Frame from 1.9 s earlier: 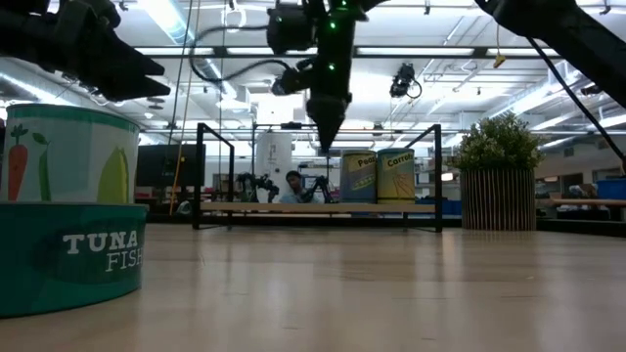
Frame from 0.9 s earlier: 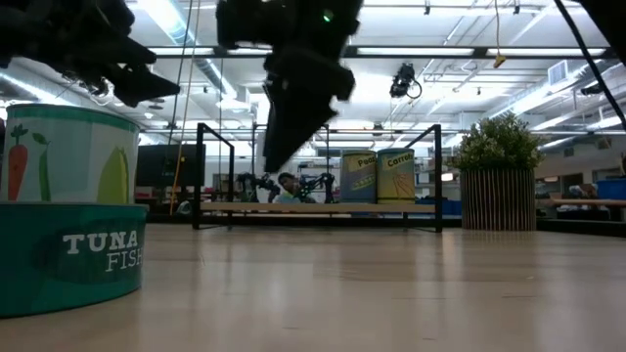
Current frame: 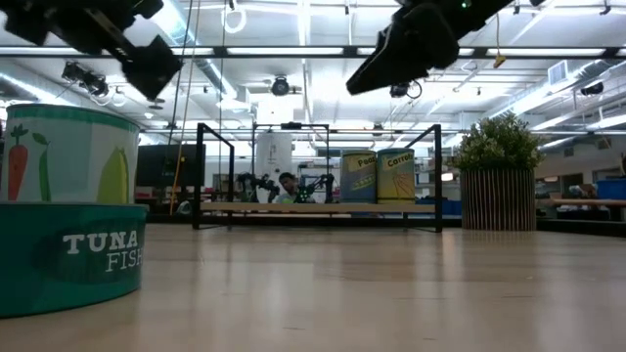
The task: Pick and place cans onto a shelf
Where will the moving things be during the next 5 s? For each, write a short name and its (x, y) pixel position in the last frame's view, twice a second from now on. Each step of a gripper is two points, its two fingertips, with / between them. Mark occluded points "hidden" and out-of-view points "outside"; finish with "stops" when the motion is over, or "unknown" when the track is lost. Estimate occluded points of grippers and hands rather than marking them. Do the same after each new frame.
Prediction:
small red and green pea can: hidden hidden hidden hidden hidden hidden hidden hidden (192, 162) (233, 172) (274, 181)
robot's left gripper: (179, 66)/(123, 4) (98, 76)/(6, 16) outside outside outside outside outside (47, 151)/outside (211, 157)/(182, 165) (298, 134)/(293, 140) (300, 168)/(287, 177)
robot's right gripper: (350, 94)/(348, 88) (354, 51)/(361, 56) (356, 50)/(362, 58) (356, 47)/(361, 57) (356, 43)/(360, 54) (356, 42)/(360, 53) (356, 42)/(360, 53) (356, 42)/(360, 53) (368, 96)/(373, 93) (378, 91)/(381, 89) (390, 103)/(395, 99)

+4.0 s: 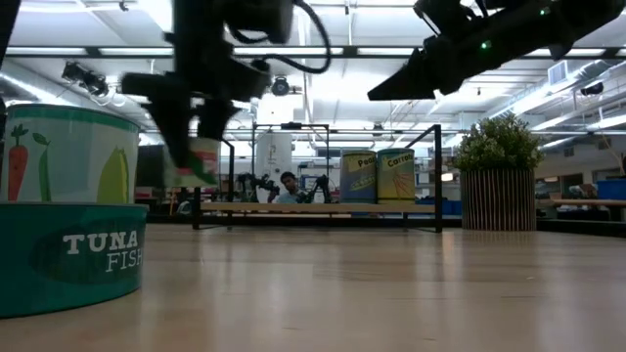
small red and green pea can: (192, 162) (233, 172) (274, 181) (296, 187) (301, 189) (304, 189) (306, 189) (312, 189) (319, 189) stops
robot's left gripper: (211, 157)/(182, 165) (298, 134)/(293, 140) (300, 168)/(287, 177) (304, 165)/(289, 178) (287, 162)/(277, 177) (300, 160)/(300, 175) (285, 157)/(282, 168) (289, 171)/(289, 178) (305, 160)/(309, 172) (283, 143)/(276, 131) (210, 100)/(176, 61)
robot's right gripper: (368, 96)/(373, 93) (378, 91)/(381, 89) (390, 103)/(395, 99) (390, 96)/(394, 93) (390, 95)/(394, 93) (390, 95)/(394, 93) (390, 94)/(394, 93) stops

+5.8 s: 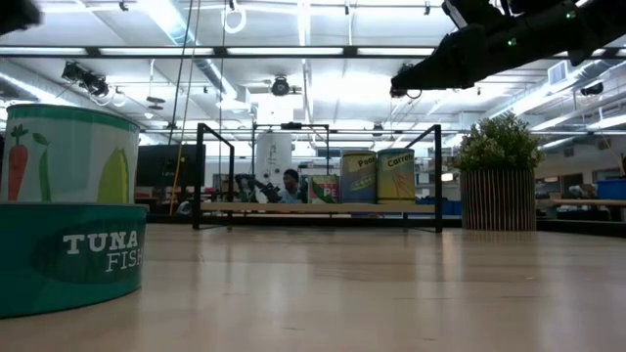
diced tomatoes can: hidden hidden hidden (14, 188) (83, 187) (170, 187) (257, 187) (284, 187) (289, 187) (292, 187) (294, 187)
robot's left gripper: outside outside outside (10, 195)/outside (174, 166)/(187, 161) (266, 156)/(284, 153) (265, 187)/(281, 189) (280, 187)/(292, 190) (282, 186)/(295, 190) (285, 185)/(300, 189) (286, 185)/(301, 188)

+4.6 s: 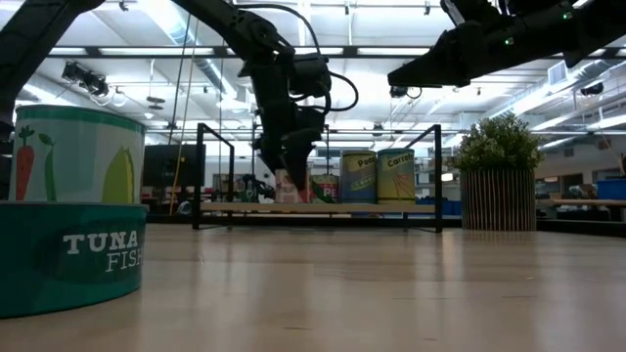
diced tomatoes can: (292, 187) (295, 187) (296, 187) (296, 187) (296, 187) (296, 187) (296, 187) (305, 187) (309, 187) (318, 187) (326, 188)
robot's left gripper: (285, 185)/(300, 189) (287, 186)/(302, 188) (288, 184)/(304, 188) (290, 176)/(308, 180) (303, 164)/(321, 167) (294, 146)/(303, 149) (260, 159)/(257, 176) (279, 164)/(284, 179) (292, 159)/(295, 174) (294, 170)/(294, 192) (299, 164)/(297, 189)
robot's right gripper: (388, 78)/(388, 81) (388, 78)/(388, 81) (388, 78)/(388, 81) (388, 78)/(388, 81) (388, 78)/(388, 81) (388, 77)/(388, 81) (388, 77)/(388, 81) (385, 66)/(387, 71) (384, 66)/(389, 74) (385, 73)/(390, 80) (386, 76)/(390, 83)

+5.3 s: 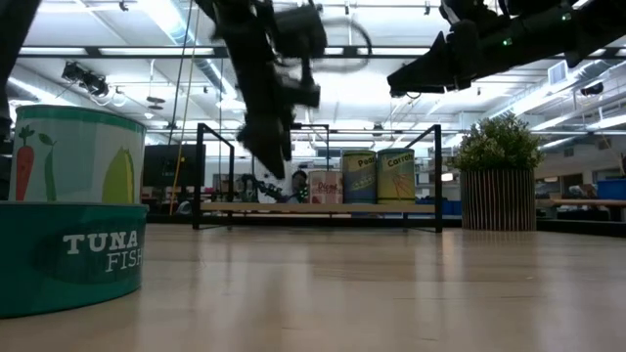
white mixed vegetables can: (77, 189) (77, 189) (77, 189) (77, 189) (126, 190) (172, 194) (229, 179) (272, 164) (270, 176) stops
robot's left gripper: (289, 158)/(282, 178) (243, 105)/(214, 41) (56, 111)/outside (77, 159)/outside (145, 177)/(80, 172) (182, 177)/(143, 179) (245, 151)/(236, 149) (258, 159)/(268, 158) (257, 169)/(268, 169) (251, 162)/(251, 170) (258, 148)/(257, 165)

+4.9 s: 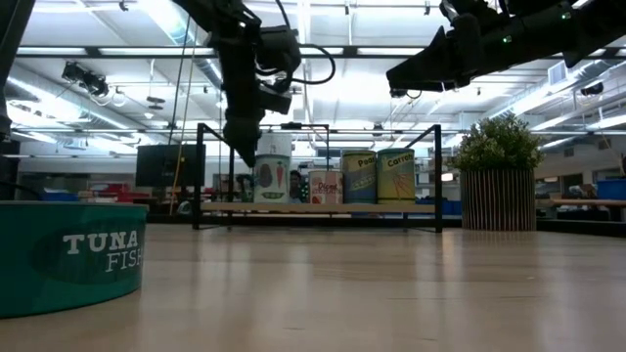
white mixed vegetables can: (272, 179) (285, 180) (287, 180) stops
teal tuna fish can: (57, 257) (57, 257) (57, 257) (57, 257) (57, 257) (57, 257) (57, 257) (57, 257) (57, 257) (60, 257) (74, 253)
robot's left gripper: (254, 149)/(252, 166) (265, 150)/(265, 165) (266, 153)/(266, 165) (269, 145)/(272, 161) (235, 154)/(228, 168) (205, 158)/(181, 135) (187, 130)/(119, 85) (172, 110)/(79, 41) (134, 172)/outside (130, 199)/outside (144, 184)/outside

